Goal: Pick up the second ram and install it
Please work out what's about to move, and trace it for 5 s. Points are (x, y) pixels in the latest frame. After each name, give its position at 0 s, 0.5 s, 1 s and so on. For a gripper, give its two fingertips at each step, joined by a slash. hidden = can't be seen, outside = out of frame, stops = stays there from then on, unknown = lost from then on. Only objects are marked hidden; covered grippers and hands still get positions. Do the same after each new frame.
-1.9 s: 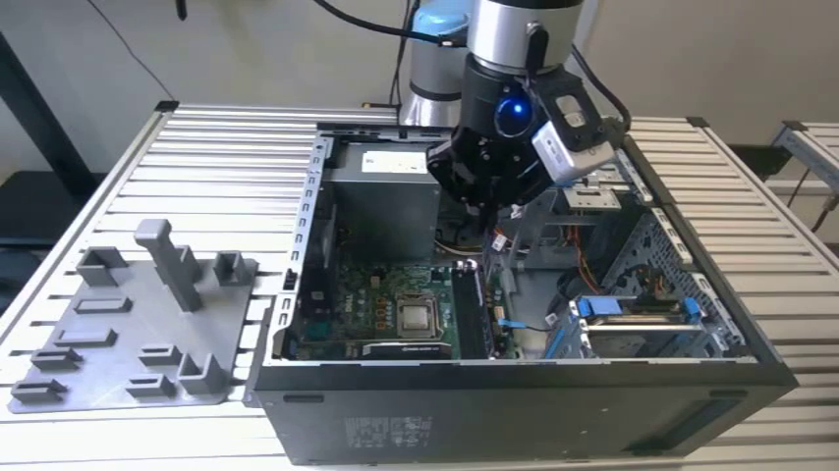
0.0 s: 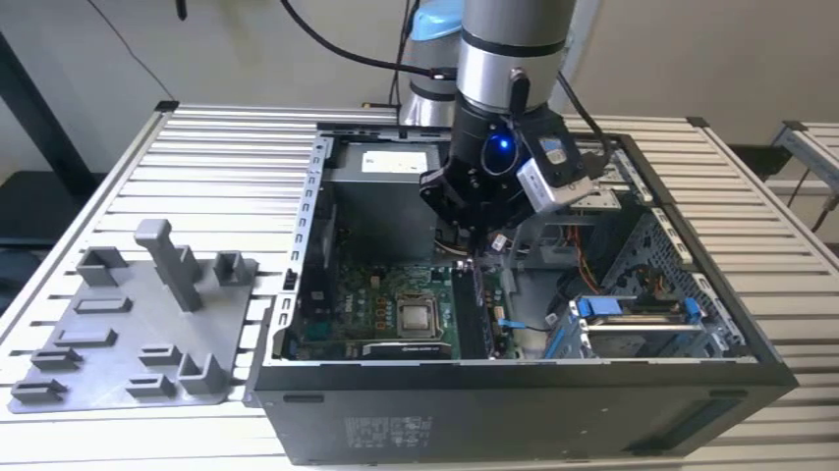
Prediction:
black RAM stick: (478, 276) (477, 281) (475, 286) (474, 291) (472, 296) (471, 298) (470, 301) (469, 303) (468, 306) (468, 311) (468, 314)
gripper: (480, 247)/(476, 247) (478, 253)/(475, 253) (477, 259)/(474, 259) (476, 264)/(473, 264) (475, 269)/(472, 269) (474, 274)/(471, 274) (474, 275)/(471, 275) (473, 280)/(470, 280) (472, 285)/(469, 285) (472, 292)/(469, 292) (472, 297)/(469, 297)

